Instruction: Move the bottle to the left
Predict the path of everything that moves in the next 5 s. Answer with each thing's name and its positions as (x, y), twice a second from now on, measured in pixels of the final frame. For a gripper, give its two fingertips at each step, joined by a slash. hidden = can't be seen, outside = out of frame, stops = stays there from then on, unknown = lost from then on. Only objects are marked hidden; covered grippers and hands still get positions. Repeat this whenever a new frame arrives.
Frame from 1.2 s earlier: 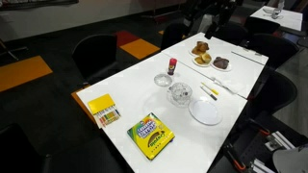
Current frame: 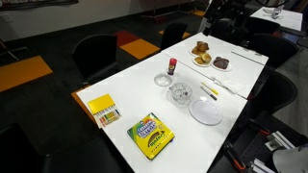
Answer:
gripper: (223, 38)/(206, 34) (229, 47)/(215, 46) (221, 50)/(208, 48) (214, 52)/(204, 54) (212, 45)/(204, 51) (210, 46)/(202, 51) (199, 49)/(192, 55) (189, 52)/(183, 58) (185, 54)/(180, 59) (180, 58)/(175, 63) (177, 60)/(172, 65)

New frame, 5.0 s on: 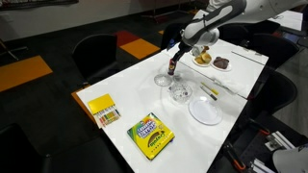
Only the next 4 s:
small dark bottle with red cap: (172, 67) (172, 67) (168, 62) (159, 64) (149, 76) (146, 88) (146, 92) (147, 93) (149, 93)
gripper: (177, 60)/(172, 65) (174, 62)/(171, 65) (172, 59)/(169, 62) (161, 57)/(159, 61) (150, 70)/(148, 75) (147, 82)/(146, 88) (146, 86)/(146, 92) (147, 86)/(148, 93) (150, 84)/(150, 92)

